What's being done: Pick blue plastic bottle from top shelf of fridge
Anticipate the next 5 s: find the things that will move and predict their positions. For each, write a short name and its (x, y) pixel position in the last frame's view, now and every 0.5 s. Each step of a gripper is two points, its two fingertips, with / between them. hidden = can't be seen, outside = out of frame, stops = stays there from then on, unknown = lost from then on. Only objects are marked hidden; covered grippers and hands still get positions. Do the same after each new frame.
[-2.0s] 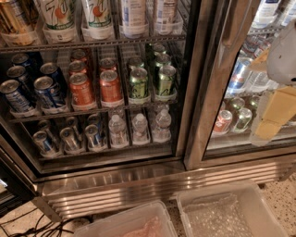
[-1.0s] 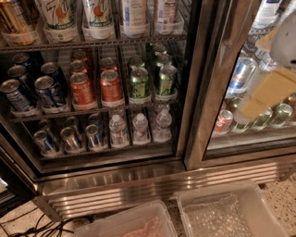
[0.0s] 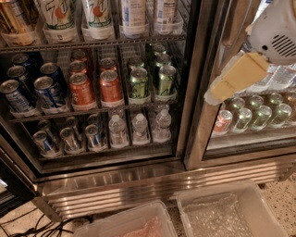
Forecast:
robot gripper with yellow fingers: (210, 99)/(247, 31) (189, 107)/(230, 37) (167, 102)/(216, 29) (160, 97)/(210, 30) (147, 85)/(195, 26) (135, 72)/(181, 20) (132, 62)/(179, 14) (133, 51)/(178, 18) (146, 41)/(179, 29) (147, 32)/(179, 22) (148, 23)/(179, 16)

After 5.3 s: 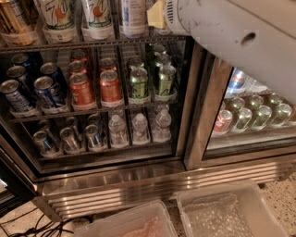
robot gripper with yellow fingers: (148, 17)/(179, 12) (149, 11)/(180, 7) (151, 9)/(180, 6) (152, 6)/(180, 4) (153, 3)/(180, 2) (153, 2)/(179, 1) (153, 2)/(179, 1) (154, 2)/(178, 1) (154, 2)/(178, 1) (154, 2)/(178, 2) (150, 1)/(176, 1)

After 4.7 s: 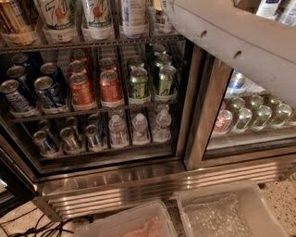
plastic tea bottle with blue-white label: (166, 5) (164, 2) hidden hidden (176, 0) (174, 1) (165, 3) (167, 9) (170, 23) (174, 36) (179, 47)
robot gripper with yellow fingers: (154, 2)/(178, 2) (150, 1)/(176, 1) outside outside outside outside (148, 0)/(179, 0) (147, 5)/(182, 5) (150, 19)/(186, 22) (154, 33)/(189, 37) (160, 44)/(194, 49)

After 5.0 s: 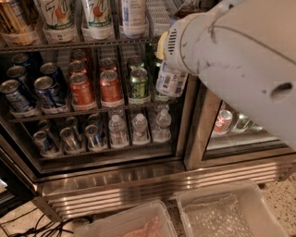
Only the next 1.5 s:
plastic tea bottle with blue-white label: (179, 47) (171, 82) (167, 104) (164, 120)
robot gripper with yellow fingers: (160, 44)/(194, 49) (152, 83)/(187, 86) (149, 106)/(182, 108) (147, 122)/(179, 124)

